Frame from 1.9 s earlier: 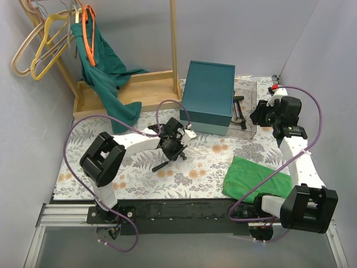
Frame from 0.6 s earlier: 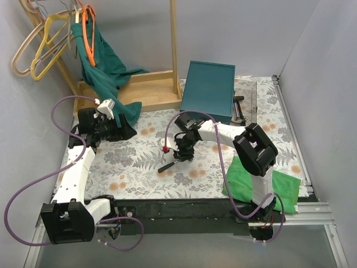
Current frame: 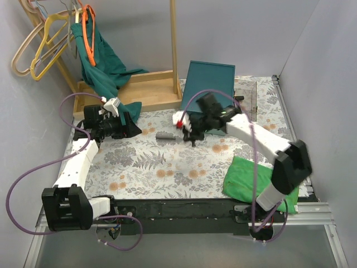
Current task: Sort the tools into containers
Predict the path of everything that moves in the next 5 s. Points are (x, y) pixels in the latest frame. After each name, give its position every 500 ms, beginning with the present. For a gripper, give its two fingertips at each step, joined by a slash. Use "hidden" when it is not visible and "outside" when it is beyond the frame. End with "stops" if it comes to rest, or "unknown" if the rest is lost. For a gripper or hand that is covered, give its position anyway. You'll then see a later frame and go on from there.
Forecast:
small black-handled hammer: (175, 137) (244, 73) (243, 99) (240, 110) (239, 113) hidden hidden hidden hidden hidden (239, 113)
clear plastic drawer: (241, 108) (241, 108) (241, 108) (241, 108) (241, 108) hidden hidden hidden hidden hidden (233, 107)
black mallet: (240, 109) (240, 109) (240, 109) (240, 109) (240, 109) hidden hidden hidden hidden hidden (233, 108)
robot's left gripper: (129, 132)/(141, 131) (156, 126)/(167, 130) (165, 106)/(177, 112) (164, 92)/(177, 100) (168, 98)/(180, 105) (171, 97)/(182, 105) (171, 97)/(182, 105) (170, 97)/(182, 105) (170, 97)/(182, 105) (170, 97)/(182, 105) (173, 99)/(185, 107)
robot's right gripper: (184, 139)/(184, 139) (247, 80)/(247, 80) (245, 106)/(246, 106) (256, 100)/(256, 100) (262, 106)/(262, 106) (249, 106)/(249, 106) (235, 105)/(235, 105) (235, 101)/(241, 103) (232, 105)/(238, 107) (233, 114)/(239, 116) (246, 115)/(251, 117)

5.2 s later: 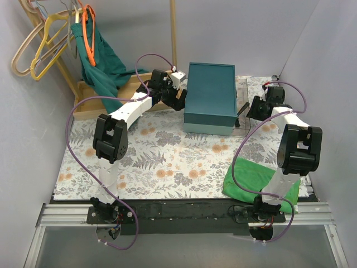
clear plastic drawer: (233, 107) (234, 107) (232, 107) (230, 107) (240, 108) stops
black mallet: (233, 108) (234, 108) (233, 108) hidden (242, 109) stops
robot's left gripper: (173, 99)/(185, 107) (173, 100)/(185, 108) (172, 103)/(184, 111) (172, 103)/(184, 111) (172, 104)/(184, 111) (172, 104)/(184, 111) (172, 104)/(184, 111) (172, 105)/(184, 112) stops
robot's right gripper: (248, 116)/(254, 117) (249, 112)/(255, 113) (241, 106)/(247, 106) (242, 105)/(248, 106) (255, 107)/(262, 108) (251, 95)/(254, 96) (246, 106)/(250, 108) (247, 107)/(252, 109) (242, 108)/(242, 108) (238, 107)/(240, 107) (264, 98)/(264, 98)

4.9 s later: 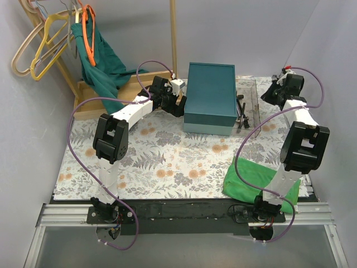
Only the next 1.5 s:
robot's right gripper: (262, 97)/(262, 97) (259, 107)/(259, 107) (237, 105)/(237, 105) (242, 105)/(246, 106)

